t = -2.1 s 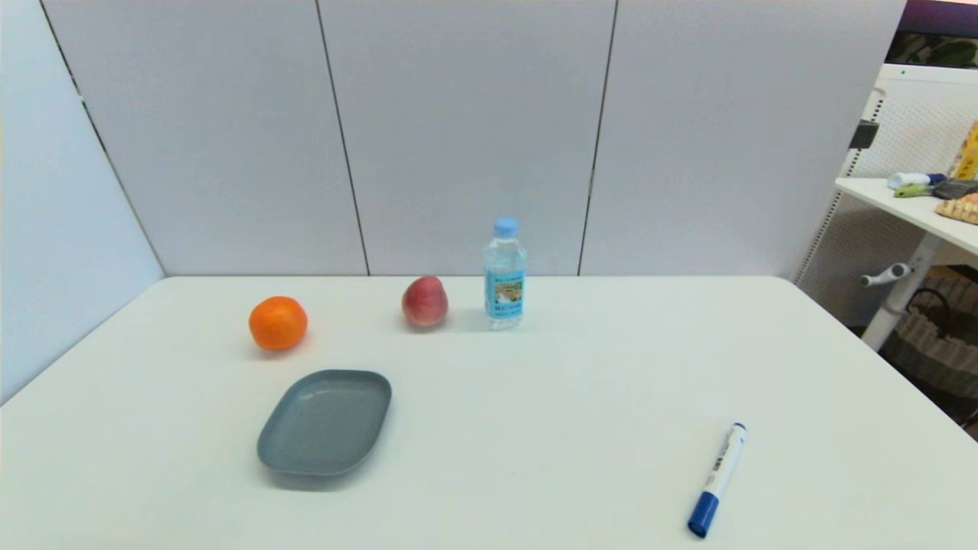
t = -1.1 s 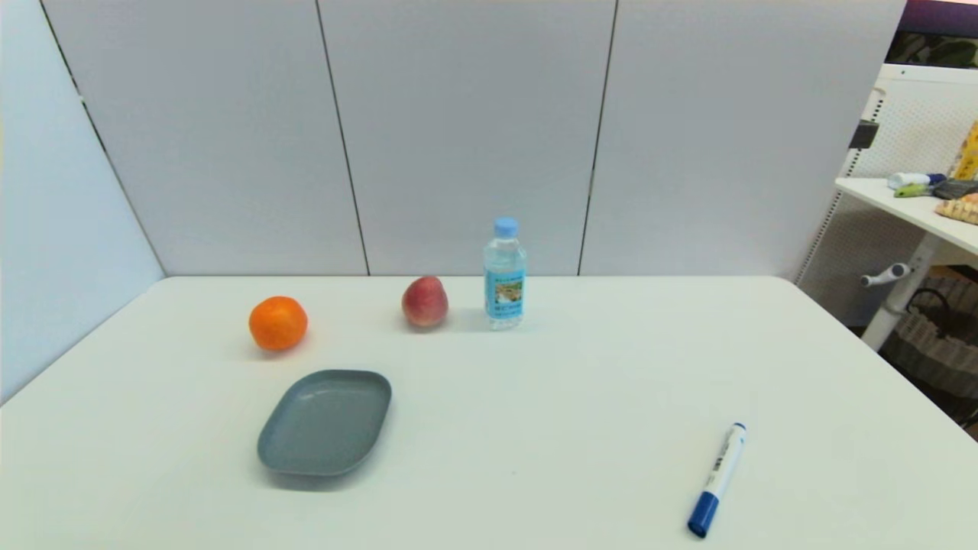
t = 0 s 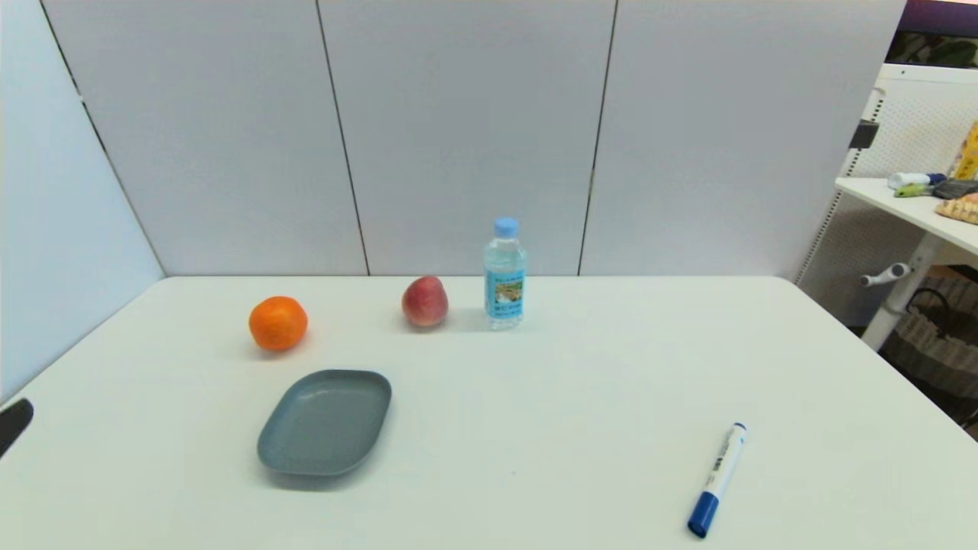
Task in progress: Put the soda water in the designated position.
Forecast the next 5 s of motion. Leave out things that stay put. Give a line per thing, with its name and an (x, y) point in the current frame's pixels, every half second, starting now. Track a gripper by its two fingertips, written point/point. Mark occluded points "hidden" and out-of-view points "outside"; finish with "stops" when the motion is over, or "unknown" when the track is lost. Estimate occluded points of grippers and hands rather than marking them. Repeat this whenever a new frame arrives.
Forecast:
robot's left gripper: outside (79, 205)/(194, 236) (316, 138)/(399, 160) (430, 180)/(487, 205) (472, 207)/(513, 233) (481, 219)/(519, 243) (491, 231)/(526, 256) (505, 241)/(541, 268) (511, 246)/(546, 273) (515, 249)/(551, 275) (524, 254)/(544, 270)

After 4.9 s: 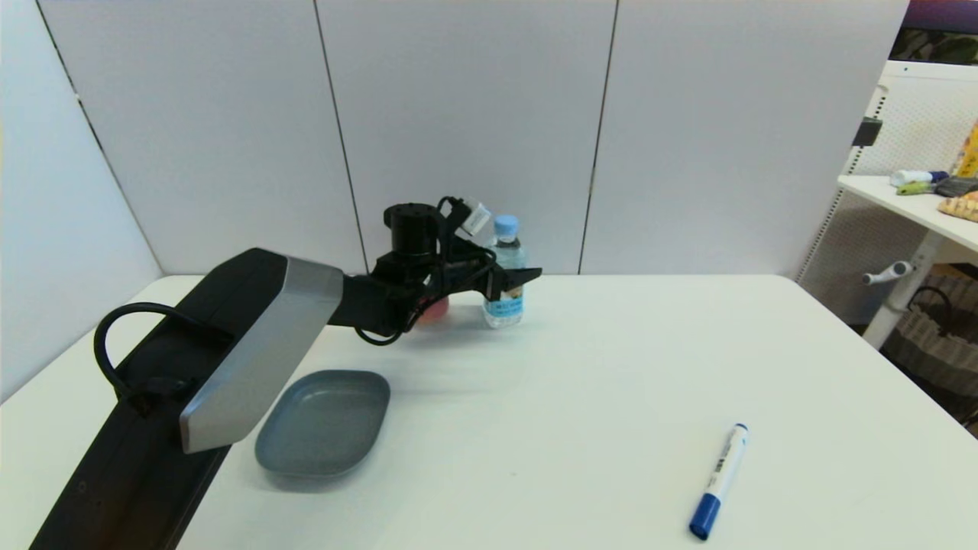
small clear water bottle with blue cap and label: (504, 273) (507, 259) (460, 183) (340, 150) (323, 180) (337, 225) (342, 254) (347, 283) (351, 305) (356, 307) (360, 308)
robot's left gripper: (521, 251)/(547, 271) (525, 244)/(542, 257) (476, 167)/(499, 177) (357, 130)/(382, 140) (342, 161)/(368, 173) (353, 204)/(378, 217) (357, 251)/(380, 264) (362, 269)/(384, 283) (365, 280)/(388, 294) (366, 283)/(391, 299) (359, 268)/(397, 291)

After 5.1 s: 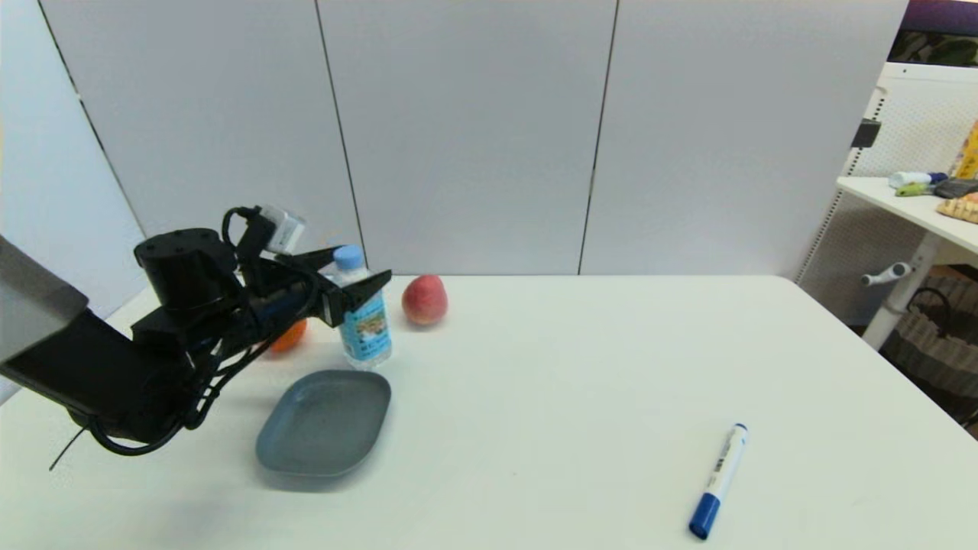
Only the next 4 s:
robot's left gripper: (353, 251)/(394, 275) (282, 122)/(345, 141) (68, 134)/(192, 162) (13, 371)/(147, 397) outside outside outside outside outside

